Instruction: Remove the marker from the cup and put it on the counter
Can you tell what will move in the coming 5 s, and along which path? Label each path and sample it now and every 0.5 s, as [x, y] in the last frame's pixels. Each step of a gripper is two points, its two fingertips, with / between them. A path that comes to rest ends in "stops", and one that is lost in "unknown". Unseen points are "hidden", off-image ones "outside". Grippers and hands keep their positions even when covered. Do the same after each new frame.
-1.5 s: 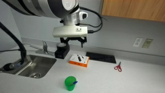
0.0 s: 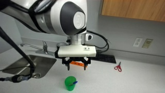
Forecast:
blue-capped marker: [73, 84] [73, 84] [73, 84] [73, 84] [73, 84] [73, 84] [74, 82] [74, 81] [74, 75] [66, 70] [62, 72]
green plastic cup: [70, 83] [70, 83] [70, 83] [70, 83] [70, 83] [70, 83] [75, 79] [77, 78] [76, 77] stops
gripper: [84, 69]/[70, 69] [86, 75]/[72, 76] [86, 76]/[72, 76] [85, 82]/[71, 82] [83, 85]/[69, 85] [80, 85]/[69, 85] [75, 85]/[73, 85] [75, 84]/[74, 84] [76, 77]/[74, 77] [67, 71]/[65, 71] [62, 71]/[61, 72]

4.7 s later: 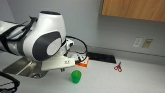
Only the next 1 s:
blue-capped marker: [63, 69] [62, 73] hidden
gripper: [64, 70]/[62, 70] [62, 74]/[61, 74] [64, 76]/[60, 76]

